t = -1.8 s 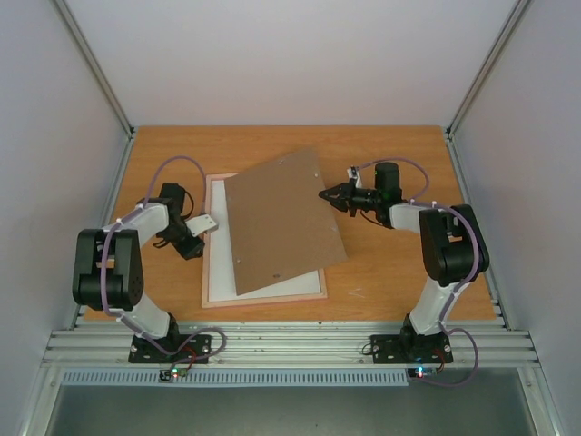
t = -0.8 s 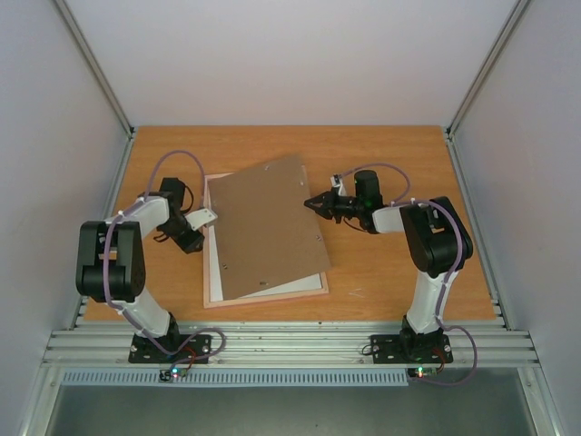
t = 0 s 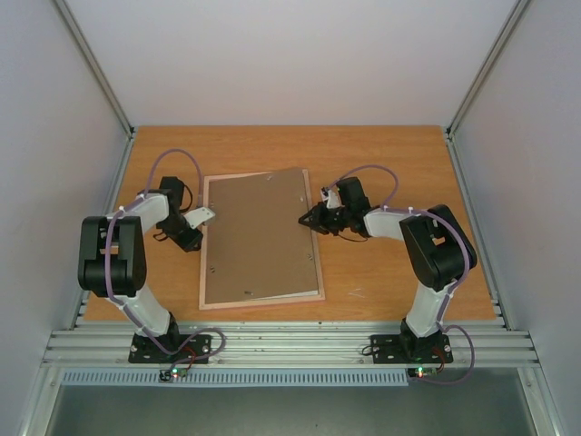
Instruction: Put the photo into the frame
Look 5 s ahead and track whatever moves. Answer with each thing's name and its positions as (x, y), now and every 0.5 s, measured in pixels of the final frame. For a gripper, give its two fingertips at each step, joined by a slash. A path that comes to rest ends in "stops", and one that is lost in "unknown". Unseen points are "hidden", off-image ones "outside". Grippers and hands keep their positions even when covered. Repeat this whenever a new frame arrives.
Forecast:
light wooden picture frame: (260, 236) (262, 238) (263, 239) (265, 239) (269, 239) stops
brown backing board: (260, 233) (262, 238) (263, 239) (265, 239) (269, 239) stops
robot's left gripper: (195, 241)/(201, 247) (197, 239)/(205, 246) (193, 229)/(203, 236) (212, 221)/(219, 229) (203, 201)/(219, 210) (198, 192)/(222, 196) (203, 199)/(226, 197) (209, 206)/(229, 204) (215, 205)/(228, 204) stops
robot's right gripper: (299, 223)/(302, 223) (298, 233)/(310, 231) (301, 231)/(321, 224) (307, 227)/(321, 219) (295, 222)/(303, 215) (272, 217)/(276, 213) (265, 203)/(268, 200) (267, 206)/(270, 203) (270, 208)/(272, 206) stops

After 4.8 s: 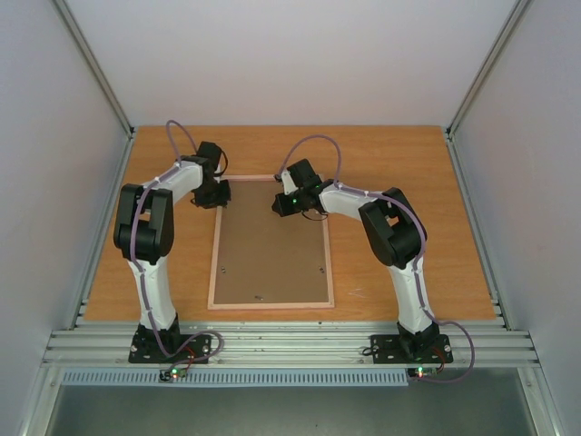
robot's left gripper: (218, 204)/(224, 203) (205, 205)/(230, 205) (194, 231)/(220, 242) (203, 251)/(224, 266) (212, 251)/(231, 268) (213, 253)/(224, 266) (212, 247)/(222, 263) (232, 267)/(230, 299) (246, 284)/(237, 312) (253, 288)/(243, 312) (256, 295)/(246, 312)
robot's right gripper: (274, 209)/(276, 208) (278, 210)/(280, 208) (270, 229)/(272, 226) (278, 257)/(279, 256) (278, 256)/(279, 254) (280, 255)/(280, 254) (282, 254)/(283, 252) (282, 251)/(283, 250) (286, 261)/(286, 260) stops

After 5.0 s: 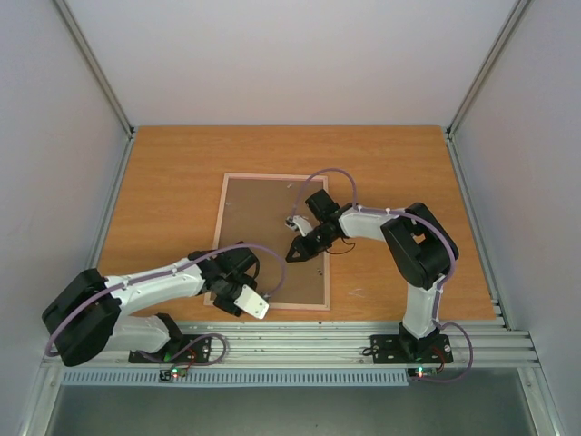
robot's left gripper: (256, 296)/(246, 311) (254, 307)/(247, 316) (255, 306)/(246, 320) (257, 305)/(249, 319) (248, 304)/(240, 319) (252, 301)/(245, 315) (258, 303)/(250, 317) (259, 307)/(253, 317) (261, 244)/(258, 270) (270, 171)/(279, 191) (278, 166)/(288, 184)
robot's right gripper: (288, 260)/(289, 259) (289, 260)/(289, 259) (289, 260)/(289, 259) (289, 259)/(290, 258) (289, 259)/(290, 258) (289, 259)/(290, 259) (289, 259)/(289, 258) (289, 259)/(289, 258) (290, 254)/(290, 252) (307, 195)/(309, 193) (309, 204)/(310, 203)

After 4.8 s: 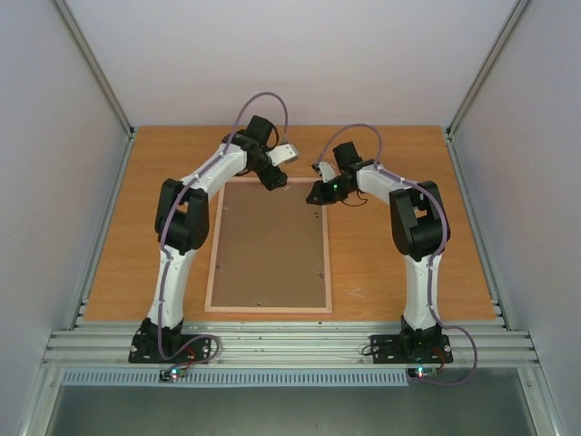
robot's left gripper: (275, 164)/(286, 183) (279, 172)/(290, 189) (281, 175)/(285, 185) (283, 173)/(289, 189) (284, 173)/(290, 190) stops

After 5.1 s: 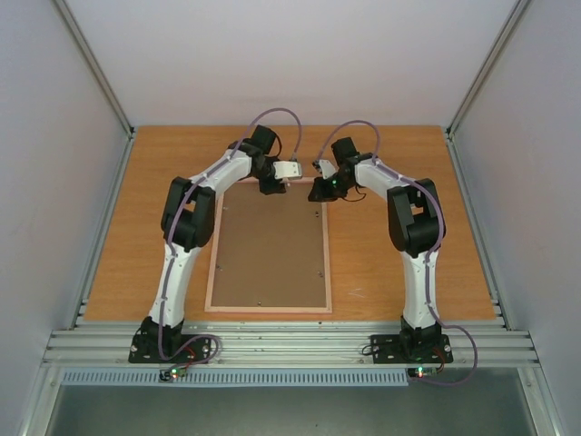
robot's left gripper: (285, 176)/(286, 190) (280, 175)/(284, 191) (303, 187)/(305, 197) (313, 212)/(313, 217) (314, 212)/(314, 216) (317, 210)/(317, 212) (319, 209)/(319, 210) (321, 205)/(321, 205) (312, 207)/(312, 210) (318, 210)/(317, 213) (317, 209)/(317, 212)
robot's right gripper: (309, 200)/(311, 198) (318, 202)/(332, 191) (328, 221)/(335, 218) (324, 221)/(327, 220) stops

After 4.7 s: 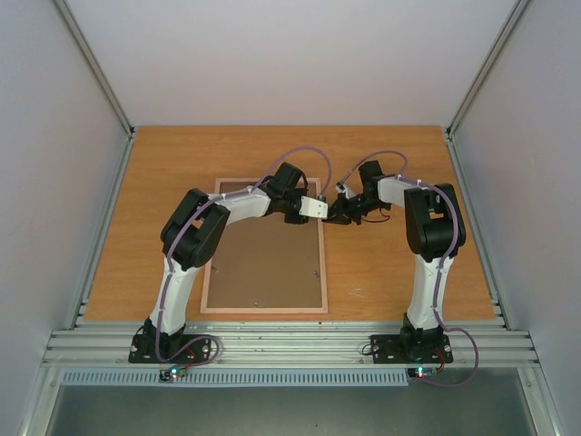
robot's left gripper: (318, 211)/(317, 212) (307, 220)/(306, 225) (308, 268)/(307, 273) (314, 275)/(314, 277) (319, 273)/(319, 274) (320, 268)/(320, 271) (321, 265)/(321, 268) (305, 246)/(307, 259) (271, 220)/(280, 246) (251, 227)/(263, 258) (194, 237)/(216, 255)
robot's right gripper: (322, 221)/(322, 221) (320, 223)/(323, 223) (321, 236)/(326, 236) (321, 243)/(324, 243) (321, 243)/(323, 243) (322, 241)/(323, 241) (322, 240)/(323, 240) (322, 239)/(326, 239) (330, 244)/(338, 238) (323, 266)/(322, 248) (321, 286)/(315, 271)

